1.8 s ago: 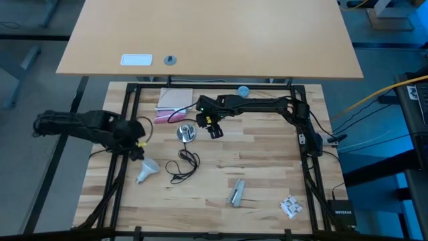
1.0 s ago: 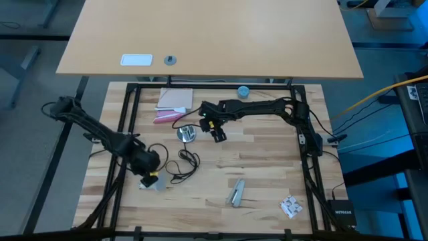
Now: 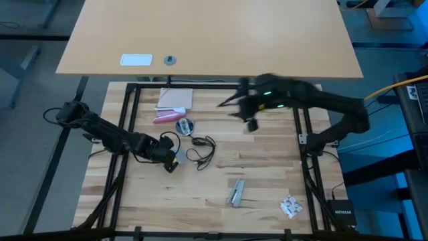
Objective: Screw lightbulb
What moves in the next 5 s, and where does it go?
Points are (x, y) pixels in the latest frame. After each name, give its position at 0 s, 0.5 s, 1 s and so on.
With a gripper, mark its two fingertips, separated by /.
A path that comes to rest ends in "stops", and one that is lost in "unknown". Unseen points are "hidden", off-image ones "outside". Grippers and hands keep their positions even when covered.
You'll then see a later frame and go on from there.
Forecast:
round chrome lamp socket base: (185, 127) (185, 127) (185, 127) (185, 127) (186, 127) (194, 132) (208, 143) (219, 155) stops
black coiled power cord: (201, 152) (203, 151) (203, 150) (203, 150) (207, 150) (219, 154) (237, 166) (253, 177) stops
grey stapler: (236, 193) (236, 193) (236, 193) (236, 193) (236, 193) (238, 194) (241, 196) stops
robot's left gripper: (166, 154)/(173, 161) (174, 152)/(181, 159) stops
robot's right gripper: (229, 113)/(227, 100) (247, 110)/(248, 96) (223, 134)/(222, 124) (205, 143)/(205, 133) (209, 143)/(209, 137) (219, 148)/(219, 148) (240, 161)/(239, 159) (252, 169)/(251, 168) (251, 168)/(250, 166) (252, 170)/(249, 164) (247, 172)/(245, 166)

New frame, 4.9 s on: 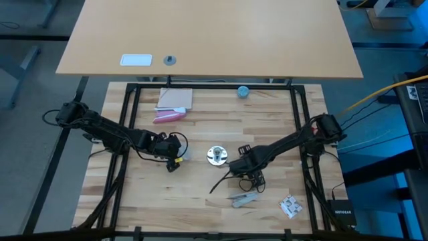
white light bulb: (177, 156) (177, 156) (178, 153) (180, 151) (182, 149) (184, 149) (184, 148) (185, 147) (191, 148) (197, 149) (207, 140)
robot's left gripper: (175, 149)/(180, 158) (176, 149)/(181, 158) (177, 150)/(180, 159) (181, 146)/(184, 155) (181, 147)/(184, 156) (182, 148)/(185, 157) (181, 148)/(184, 156) (182, 150)/(184, 155) (182, 153)/(184, 157) (197, 154)/(198, 158) (209, 144)/(209, 149)
robot's right gripper: (250, 172)/(247, 166) (252, 168)/(250, 160) (236, 166)/(234, 159) (233, 167)/(231, 159) (233, 167)/(230, 159) (233, 167)/(230, 159) (233, 167)/(230, 160) (233, 167)/(230, 160) (236, 161)/(234, 153) (247, 147)/(246, 139) (250, 141)/(249, 133)

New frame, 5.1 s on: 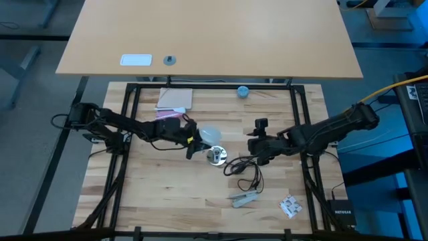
white light bulb: (209, 139) (215, 141) (223, 144) (223, 145) (223, 148) (223, 148) (222, 148) (220, 147) stops
robot's left gripper: (211, 142)/(211, 147) (220, 144)/(220, 150) (229, 145)/(228, 152) (228, 145)/(227, 151) (227, 148)/(226, 155) (227, 148)/(226, 155) (226, 147)/(226, 155) (226, 148)/(225, 155) (225, 149)/(224, 156) stops
robot's right gripper: (248, 143)/(248, 135) (243, 152)/(243, 144) (237, 157)/(237, 150) (237, 164)/(236, 156) (233, 167)/(233, 160) (229, 160)/(229, 152) (231, 159)/(231, 151) stops

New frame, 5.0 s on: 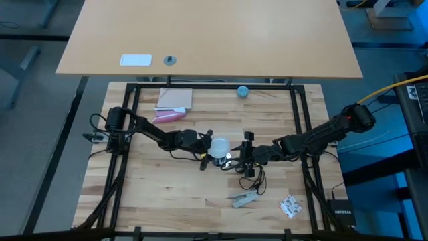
round chrome lamp socket base: (221, 158) (221, 159) (221, 159) (221, 159) (222, 158) (222, 157) (219, 153) stops
black coiled power cord: (251, 177) (251, 177) (251, 177) (251, 177) (251, 177) (251, 177) (249, 174) (246, 171) (246, 171) (246, 165) (244, 150)
robot's left gripper: (226, 151)/(225, 158) (226, 151)/(225, 158) (226, 150)/(225, 157) (226, 151)/(225, 157) (226, 150)/(225, 157) (226, 146)/(225, 153) (223, 145)/(222, 151) (221, 143)/(220, 149) (221, 143)/(220, 149) (221, 144)/(220, 151) (221, 147)/(220, 153)
robot's right gripper: (232, 158)/(232, 150) (231, 156)/(231, 148) (232, 157)/(232, 149) (231, 156)/(231, 148) (236, 157)/(235, 149) (236, 161)/(235, 153) (236, 167)/(235, 160) (234, 165)/(233, 158) (234, 169)/(234, 162) (237, 155)/(237, 153) (231, 142)/(232, 136)

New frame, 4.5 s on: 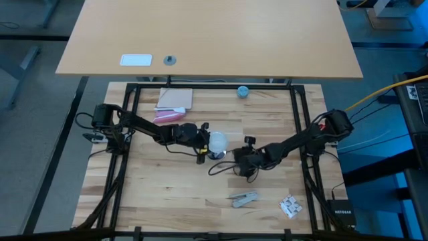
black coiled power cord: (246, 165) (244, 150) (243, 139) (243, 139) (243, 138) (238, 135) (224, 127) (224, 127) (224, 127) (216, 127) (206, 128)
robot's right gripper: (237, 155)/(237, 153) (231, 142)/(232, 136) (230, 157)/(231, 151) (226, 167)/(225, 161) (223, 161)/(223, 155) (224, 154)/(224, 148) (225, 152)/(226, 146) (222, 164)/(223, 158) (221, 164)/(222, 157) (222, 154)/(224, 148) (223, 147)/(225, 141)

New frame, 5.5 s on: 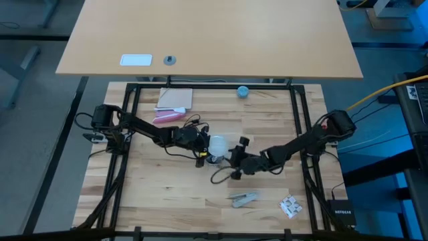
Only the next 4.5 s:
white light bulb: (217, 147) (218, 146) (218, 145) (219, 145) (219, 146) (219, 144) (220, 140) (221, 139) (221, 139) (222, 143)
black coiled power cord: (196, 129) (193, 130) (191, 131) (187, 144) (183, 161) (185, 161) (188, 161) (189, 161) (189, 161) (199, 176)
robot's left gripper: (220, 148)/(220, 154) (221, 148)/(220, 154) (221, 147)/(220, 154) (221, 148)/(220, 154) (221, 148)/(220, 154) (223, 145)/(222, 151) (223, 140)/(224, 146) (224, 141)/(225, 146) (224, 141)/(225, 147) (224, 146)/(225, 152)
robot's right gripper: (224, 157)/(225, 151) (220, 166)/(221, 160) (220, 160)/(222, 154) (221, 150)/(224, 145) (222, 154)/(224, 148) (222, 162)/(224, 156) (223, 162)/(224, 156) (223, 160)/(225, 154) (225, 159)/(227, 153) (228, 150)/(231, 145)

